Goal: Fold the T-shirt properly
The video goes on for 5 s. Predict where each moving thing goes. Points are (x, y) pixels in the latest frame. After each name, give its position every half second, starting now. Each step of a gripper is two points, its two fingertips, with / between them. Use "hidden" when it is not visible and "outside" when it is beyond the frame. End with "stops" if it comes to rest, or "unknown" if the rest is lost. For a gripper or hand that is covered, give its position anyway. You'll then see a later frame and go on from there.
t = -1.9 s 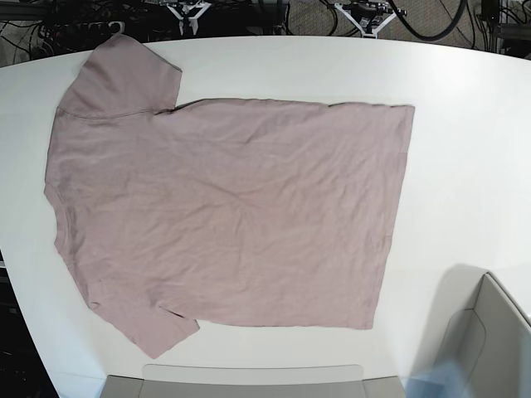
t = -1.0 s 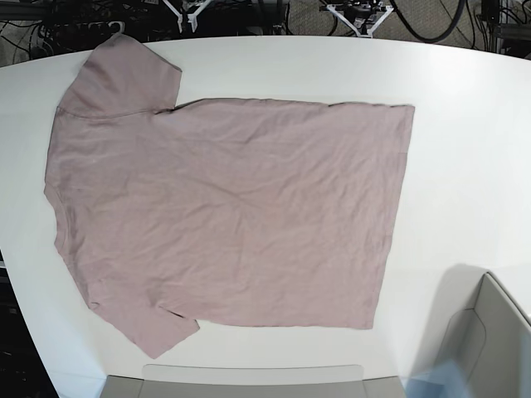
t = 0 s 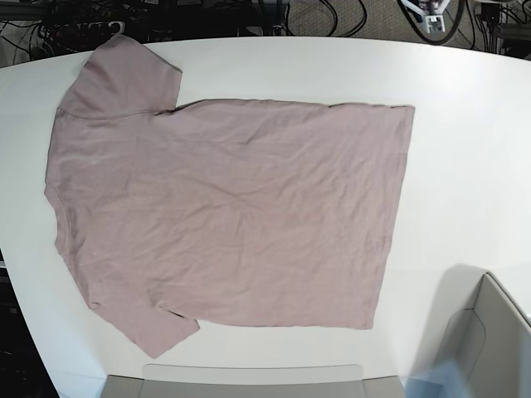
dusty pink T-shirt: (220, 205) (220, 205) (220, 205) (220, 205) (220, 205) (220, 205) (220, 205) (220, 205) (219, 206) (231, 194) (253, 167)
robot's left gripper: (417, 17)/(417, 17) (458, 94)/(458, 94) (449, 145)/(446, 145) (405, 143)/(397, 143) (401, 139)/(393, 139) (402, 137)/(394, 137) (401, 125)/(391, 125) (421, 115)/(413, 121) (388, 116)/(381, 120) (419, 108)/(418, 108) (452, 67)/(451, 68)
robot's right gripper: outside (157, 76)/(157, 76) (159, 119)/(159, 119) (124, 83)/(104, 82) (83, 62)/(67, 56) (99, 78)/(83, 74) (120, 75)/(104, 71) (120, 75)/(104, 71) (118, 75)/(106, 72) (111, 67)/(110, 66) (111, 51)/(110, 51)

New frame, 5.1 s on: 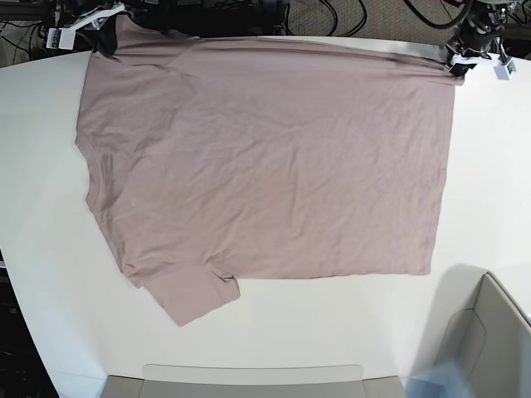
dusty pink T-shirt: (258, 162) (257, 170) (256, 185) (258, 195) (259, 198) (260, 200) (260, 200) (260, 201) (261, 194) (263, 179) (266, 161)
robot's left gripper: (451, 66)/(451, 67) (445, 86)/(445, 86) (452, 127)/(451, 127) (437, 148)/(436, 149) (439, 170)/(438, 170) (434, 169)/(433, 170) (450, 184)/(445, 188) (399, 151)/(398, 151) (404, 125)/(403, 125) (414, 89)/(414, 89) (415, 55)/(415, 55)
robot's right gripper: (107, 55)/(106, 55) (113, 86)/(112, 86) (108, 123)/(107, 123) (109, 167)/(108, 167) (118, 189)/(117, 189) (121, 198)/(117, 198) (109, 219)/(92, 218) (117, 156)/(117, 156) (119, 124)/(119, 124) (114, 96)/(114, 96) (116, 84)/(116, 84)

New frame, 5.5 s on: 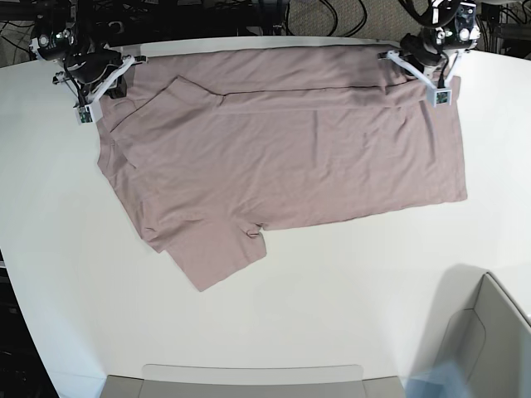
robot's left gripper: (399, 59)/(398, 59) (427, 85)/(426, 85) (420, 71)/(420, 71) (410, 71)/(410, 71) (422, 66)/(422, 66) (433, 82)/(433, 82) (434, 75)/(433, 75) (445, 73)/(444, 73) (446, 75)/(445, 75) (480, 87)/(480, 87) (452, 111)/(452, 111)
robot's right gripper: (121, 97)/(120, 97) (94, 155)/(94, 155) (113, 178)/(113, 178) (116, 175)/(116, 175) (116, 180)/(116, 180) (137, 187)/(137, 187) (138, 186)/(138, 186) (136, 185)/(136, 185) (138, 185)/(138, 185) (140, 192)/(139, 192) (160, 198)/(160, 198)

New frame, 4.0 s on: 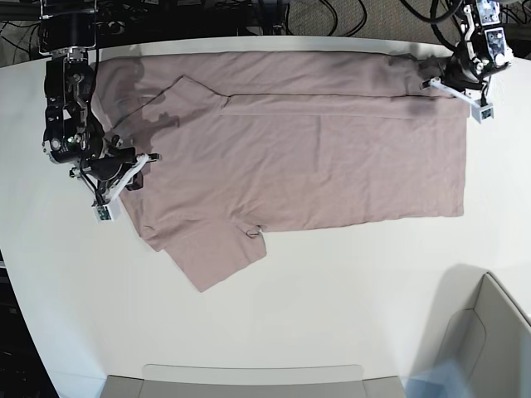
robot's left gripper: (446, 75)/(445, 75) (480, 87)/(480, 87) (452, 111)/(452, 111) (459, 141)/(459, 141) (450, 142)/(450, 142) (436, 149)/(436, 149) (435, 147)/(434, 147) (447, 199)/(436, 203) (457, 210)/(447, 216) (451, 200)/(441, 205) (439, 202)/(434, 203)
robot's right gripper: (138, 185)/(138, 185) (140, 192)/(139, 192) (160, 198)/(160, 198) (148, 180)/(147, 180) (127, 239)/(110, 237) (151, 232)/(134, 232) (186, 236)/(169, 238) (188, 235)/(172, 237) (182, 234)/(166, 236) stops

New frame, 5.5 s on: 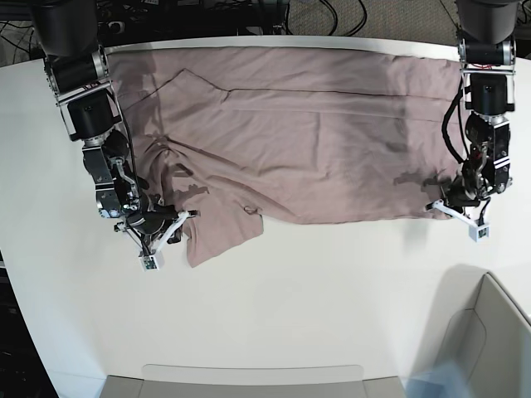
dusty pink T-shirt: (275, 138) (276, 139) (275, 135) (275, 135) (275, 135) (278, 134) (273, 150) (271, 154) (273, 142) (275, 130) (274, 122)
robot's left gripper: (435, 208)/(433, 208) (445, 215)/(443, 215) (457, 207)/(456, 208) (457, 207)/(456, 207) (453, 206)/(452, 207) (447, 205)/(446, 205) (447, 201)/(446, 201) (448, 201)/(447, 201) (444, 192)/(443, 193) (442, 174)/(441, 174) (450, 155)/(449, 155)
robot's right gripper: (174, 237)/(173, 237) (188, 258)/(188, 258) (170, 271)/(170, 271) (178, 261)/(158, 263) (191, 247)/(171, 248) (216, 240)/(209, 242) (189, 271)/(187, 271) (187, 271)/(185, 271) (168, 242)/(166, 242) (161, 208)/(160, 208) (150, 182)/(148, 182)

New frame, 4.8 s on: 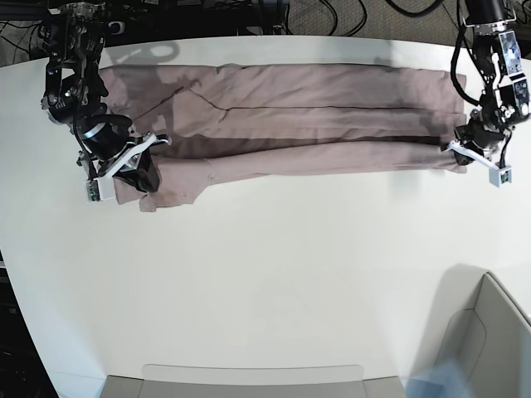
dusty pink T-shirt: (275, 124) (272, 119) (268, 116) (267, 116) (267, 115) (266, 115) (266, 115) (262, 117) (269, 118) (282, 118) (270, 119)
robot's left gripper: (451, 161)/(450, 161) (460, 145)/(458, 145) (461, 125)/(459, 125) (460, 108)/(459, 108) (464, 116)/(453, 116) (462, 105)/(450, 108) (460, 105)/(449, 108) (435, 107)/(424, 108) (447, 107)/(445, 107) (471, 116)/(469, 116) (434, 117)/(432, 116)
robot's right gripper: (154, 191)/(152, 191) (150, 171)/(148, 171) (148, 150)/(146, 150) (151, 130)/(149, 130) (157, 129)/(144, 130) (159, 128)/(142, 130) (156, 127)/(139, 129) (155, 127)/(138, 130) (154, 128)/(137, 130) (155, 128)/(138, 130) (160, 127)/(144, 129)

